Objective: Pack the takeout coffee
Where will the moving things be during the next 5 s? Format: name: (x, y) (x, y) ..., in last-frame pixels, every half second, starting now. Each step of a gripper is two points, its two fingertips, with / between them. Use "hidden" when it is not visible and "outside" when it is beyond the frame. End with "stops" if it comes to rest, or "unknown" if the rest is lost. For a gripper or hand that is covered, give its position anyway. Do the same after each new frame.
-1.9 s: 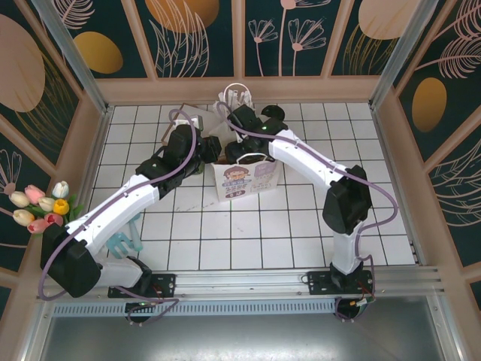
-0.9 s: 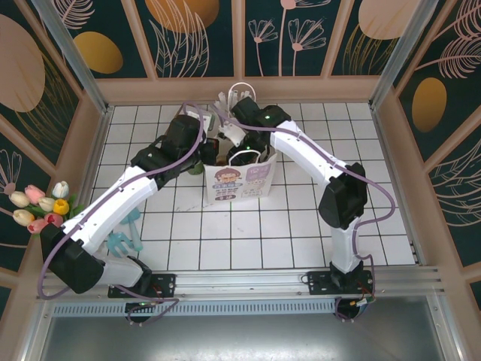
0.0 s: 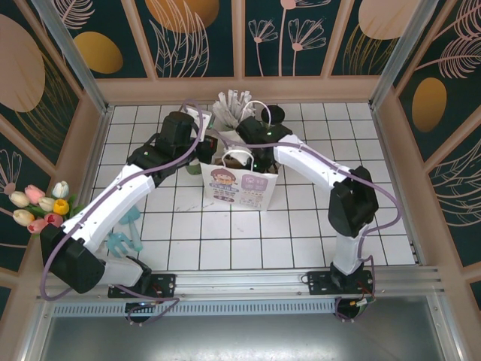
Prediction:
robot's left gripper: (215, 142)/(215, 142) (211, 144)/(215, 145) (210, 144)/(211, 145) (210, 142)/(210, 142) (210, 143)/(210, 143) (210, 143)/(210, 143) (210, 141)/(210, 141) (210, 142)/(210, 142) (206, 139)/(206, 139) stops
robot's right gripper: (246, 179)/(246, 179) (247, 184)/(247, 184) (247, 185)/(247, 185) (240, 189)/(240, 188) (249, 191)/(249, 190) (249, 189)/(249, 189) (248, 186)/(248, 185) (249, 183)/(249, 183) (239, 177)/(241, 170) (226, 156)/(238, 128) (236, 127)/(263, 112)

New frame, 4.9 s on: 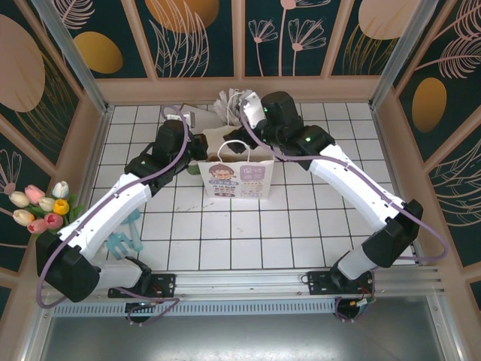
white printed paper bag: (238, 164) (238, 163) (239, 161) (243, 165) (243, 168) (242, 169) (241, 170) (240, 173) (241, 175) (246, 172) (251, 170)
brown pulp cup carrier: (237, 167) (237, 167) hidden hidden hidden hidden hidden hidden (240, 187) hidden hidden
robot's left gripper: (203, 140)/(203, 140) (204, 139)/(205, 139) (208, 132)/(208, 132) (214, 135)/(214, 135) (218, 130)/(219, 131) (217, 126)/(219, 127) (218, 125)/(222, 127) (227, 120)/(229, 122) (231, 119)/(233, 121) (237, 126)/(239, 127) (233, 120)/(234, 121)
robot's right gripper: (228, 135)/(252, 115) (277, 114)/(299, 116) (272, 131)/(277, 132) (271, 130)/(298, 126) (260, 135)/(279, 122) (255, 144)/(272, 137) (266, 141)/(286, 135) (245, 160)/(262, 154) (248, 150)/(268, 146) (265, 142)/(287, 139) (280, 134)/(304, 137)

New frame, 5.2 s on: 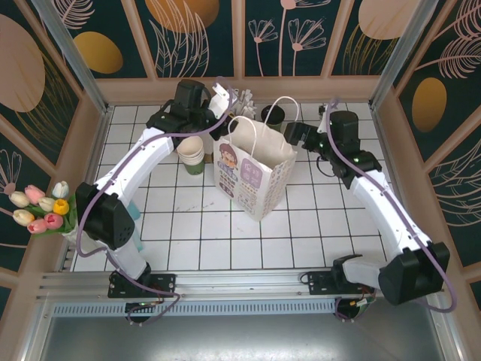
white printed paper bag: (253, 168) (259, 168) (247, 185) (246, 184) (246, 181) stops
brown pulp cup carrier: hidden hidden (246, 190) (247, 187) (248, 184) (243, 180) stops
robot's left gripper: (232, 117)/(236, 122) (216, 109)/(236, 126) (171, 127)/(201, 124) (178, 209)/(203, 200) (191, 190)/(214, 180) (183, 176)/(207, 165) (174, 161)/(198, 149) (169, 155)/(193, 140) (163, 149)/(186, 133) (160, 152)/(184, 136) (160, 156)/(184, 140)
robot's right gripper: (289, 129)/(313, 135) (276, 132)/(297, 134) (257, 154)/(275, 149) (253, 160)/(273, 156) (243, 165)/(262, 160) (248, 149)/(269, 142) (307, 96)/(330, 103) (289, 107)/(309, 113) (269, 108)/(288, 109) (265, 111)/(283, 112) (263, 111)/(280, 113)

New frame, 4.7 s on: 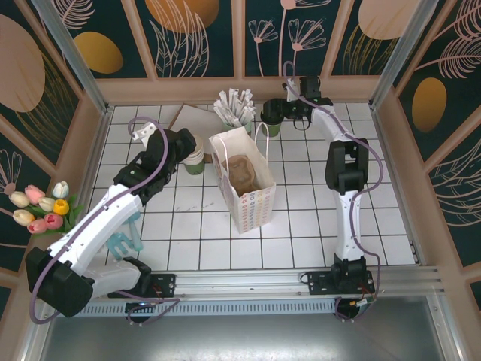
green coffee cup with black lid: (272, 121) (272, 121) (272, 121) (272, 123) (274, 125) (274, 124) (272, 123) (272, 125) (274, 132) (280, 147) (288, 167)
robot's left gripper: (160, 152)/(184, 136) (161, 156)/(185, 140) (162, 158)/(185, 142) (162, 158)/(186, 143) (162, 158)/(185, 143) (162, 158)/(186, 144) (163, 158)/(188, 144) (164, 156)/(189, 142) (161, 153)/(186, 139) (166, 151)/(191, 139) (171, 145)/(196, 135)
robot's right gripper: (264, 110)/(282, 111) (263, 112)/(280, 113) (263, 114)/(279, 115) (266, 115)/(279, 116) (271, 118)/(283, 121) (272, 113)/(283, 115) (272, 114)/(281, 117) (275, 118)/(283, 121) (278, 124)/(285, 127) (285, 139)/(292, 142) (293, 162)/(301, 166)

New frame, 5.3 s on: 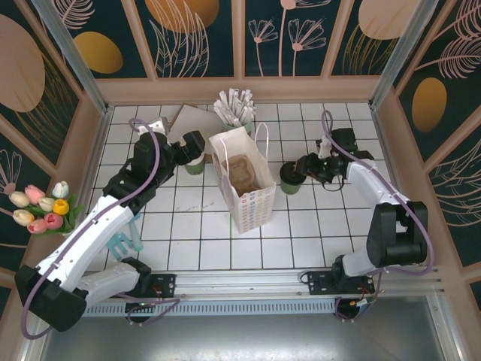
green coffee cup with black lid: (292, 177) (293, 178) (293, 178) (292, 178) (292, 178) (292, 178) (293, 178) (295, 177) (298, 174) (300, 168) (297, 163)
robot's left gripper: (173, 146)/(197, 136) (172, 145)/(197, 136) (169, 150)/(194, 140) (169, 154)/(194, 144) (171, 157)/(196, 148) (171, 157)/(196, 149) (171, 157)/(197, 149) (170, 154)/(196, 146) (162, 143)/(189, 133) (179, 121)/(207, 115) (223, 100)/(243, 119)
robot's right gripper: (297, 169)/(306, 174) (292, 160)/(313, 171) (282, 166)/(308, 171) (282, 169)/(308, 173) (281, 172)/(307, 175) (281, 176)/(308, 178) (282, 177)/(306, 179) (284, 177)/(307, 178) (289, 172)/(312, 174) (290, 162)/(314, 164) (286, 161)/(311, 162)

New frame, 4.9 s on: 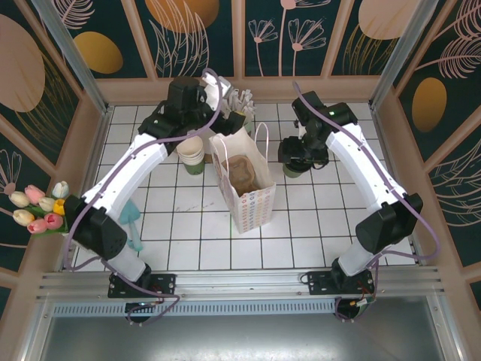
white printed paper bag: (243, 180) (241, 179) (243, 183) (243, 180) (247, 175) (249, 172) (248, 173) (245, 174) (243, 177) (240, 181) (238, 180)
green coffee cup with black lid: (297, 163) (298, 162) (299, 160) (299, 161) (296, 145) (286, 135) (264, 136) (245, 147) (249, 149) (248, 153) (240, 160)
robot's left gripper: (218, 98)/(241, 115) (237, 110)/(242, 117) (226, 107)/(242, 125) (232, 122)/(240, 133) (228, 122)/(233, 125) (221, 118)/(234, 123) (190, 110)/(212, 114) (205, 126)/(222, 141) (222, 151)/(223, 152) (217, 156)/(218, 157) (217, 158)/(219, 161)
robot's right gripper: (286, 161)/(311, 162) (288, 160)/(313, 162) (290, 159)/(315, 161) (289, 160)/(314, 162) (286, 148)/(311, 151) (296, 128)/(321, 131) (257, 143)/(281, 140) (234, 154)/(258, 149) (241, 153)/(265, 150) (239, 157)/(263, 154) (232, 163)/(255, 161)

